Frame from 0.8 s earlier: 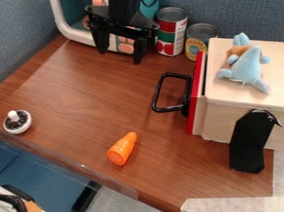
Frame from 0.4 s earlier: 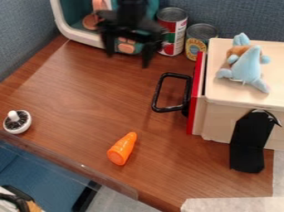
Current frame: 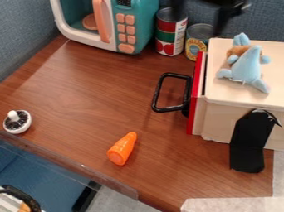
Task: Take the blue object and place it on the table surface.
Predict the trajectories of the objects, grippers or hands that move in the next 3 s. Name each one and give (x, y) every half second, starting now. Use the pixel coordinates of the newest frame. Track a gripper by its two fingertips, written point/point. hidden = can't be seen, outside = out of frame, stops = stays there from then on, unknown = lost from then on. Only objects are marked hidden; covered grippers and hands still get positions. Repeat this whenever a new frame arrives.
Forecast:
blue plush toy: (245, 64) (245, 64) (243, 65) (238, 64) (183, 28) (128, 52) (96, 66)
black robot gripper: (176, 19)/(216, 36) (235, 28)/(273, 45) (237, 51)/(272, 67) (231, 59)/(254, 69) (178, 20)/(194, 28) (123, 47)/(136, 52) (89, 63)/(101, 67)

